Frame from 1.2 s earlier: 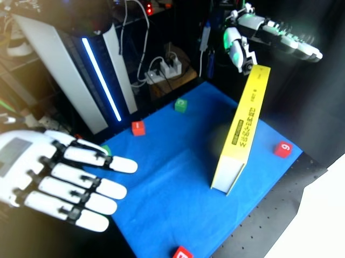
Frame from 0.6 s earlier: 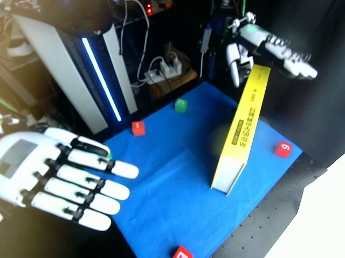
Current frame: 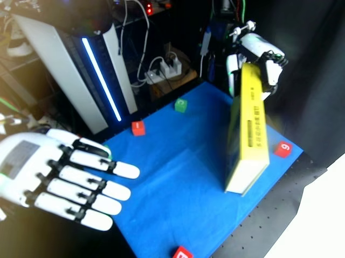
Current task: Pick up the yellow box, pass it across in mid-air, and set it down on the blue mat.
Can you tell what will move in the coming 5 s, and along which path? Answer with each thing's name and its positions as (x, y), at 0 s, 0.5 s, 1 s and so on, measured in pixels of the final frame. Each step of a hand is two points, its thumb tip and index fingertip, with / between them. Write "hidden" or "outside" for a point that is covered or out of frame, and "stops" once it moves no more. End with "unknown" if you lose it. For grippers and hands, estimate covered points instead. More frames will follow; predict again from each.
yellow box: (247, 128) (228, 124) (201, 127) (183, 131) (181, 128) (174, 140) (164, 154) (155, 169) (149, 175) (145, 178) (143, 180)
left robot hand: (109, 154)/(138, 173) (110, 141)/(143, 143) (136, 124)/(171, 118) (155, 129)/(198, 137) (154, 132)/(184, 141) (139, 141)/(163, 155) (121, 153)/(143, 174) (103, 165)/(122, 192) (104, 167)/(128, 199) (110, 166)/(141, 203) (110, 147)/(138, 170)
right robot hand: (233, 95)/(266, 91) (223, 84)/(256, 80) (207, 82)/(234, 87) (196, 79)/(216, 91) (193, 77)/(208, 89) (201, 74)/(234, 79) (212, 71)/(269, 66) (224, 68)/(304, 54) (227, 68)/(310, 52) stops

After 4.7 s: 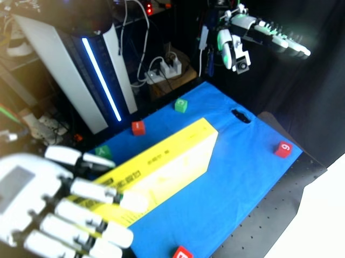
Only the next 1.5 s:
left robot hand: (113, 166)/(146, 205) (106, 141)/(130, 150) (91, 137)/(107, 107) (86, 121)/(91, 70)
right robot hand: (229, 68)/(307, 54) (230, 66)/(309, 51) (233, 57)/(316, 36) (239, 45)/(325, 12)

